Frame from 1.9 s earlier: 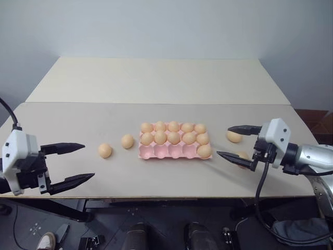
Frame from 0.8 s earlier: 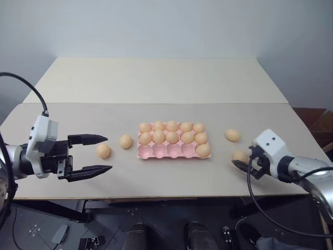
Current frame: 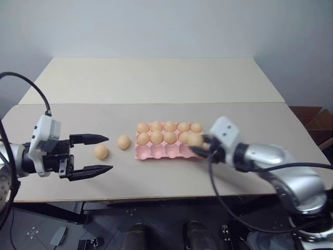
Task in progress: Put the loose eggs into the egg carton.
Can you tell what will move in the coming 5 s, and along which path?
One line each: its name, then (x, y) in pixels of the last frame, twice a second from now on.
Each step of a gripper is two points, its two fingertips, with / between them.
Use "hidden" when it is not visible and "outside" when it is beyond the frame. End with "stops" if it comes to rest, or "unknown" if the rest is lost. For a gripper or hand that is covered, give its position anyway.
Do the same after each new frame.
brown egg: (195, 141) (188, 149) (187, 149) (186, 149) (186, 149) hidden (186, 149) (187, 149) stops
brown egg: hidden (233, 135) (230, 135) (229, 134) (227, 134) (181, 143) (172, 149) stops
left gripper: (109, 139)/(113, 167) (108, 137)/(113, 166) (87, 142)/(94, 167) (91, 137)/(98, 161) (94, 138)/(101, 163) (92, 134)/(100, 160) (90, 134)/(98, 160) (79, 142)/(89, 164) (66, 139)/(83, 151) (85, 141)/(100, 151) (106, 146)/(116, 150)
right gripper: (198, 136)/(188, 147) (197, 130)/(183, 146) (242, 143)/(229, 163) (242, 130)/(227, 145) (232, 129)/(221, 136) (184, 136)/(175, 146) (189, 136)/(176, 152) (233, 130)/(220, 151) (233, 132)/(221, 152) (229, 132)/(216, 154) (228, 132)/(215, 154)

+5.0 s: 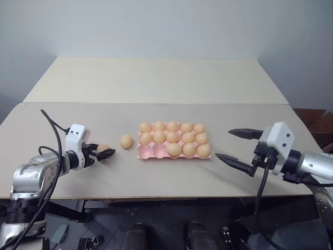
brown egg: (103, 151) (103, 137) (160, 140) (159, 148) (157, 149) (161, 149) (159, 149) stops
brown egg: (126, 141) (128, 141) hidden hidden (124, 142) (128, 141) (125, 139) (116, 135) (130, 139) (142, 145) (142, 150)
left gripper: (106, 146)/(116, 150) (106, 131)/(116, 141) (164, 133)/(170, 146) (164, 133)/(170, 154) (103, 110)/(114, 132) (80, 139)/(93, 159) (110, 137)/(120, 146) (116, 132)/(124, 138) (131, 134)/(137, 144) (130, 136)/(136, 149) (95, 132)/(107, 149)
right gripper: (228, 132)/(215, 154) (229, 129)/(215, 151) (231, 126)/(214, 147) (230, 127)/(214, 148) (228, 127)/(214, 147) (225, 131)/(213, 153) (227, 127)/(214, 150) (231, 127)/(216, 150) stops

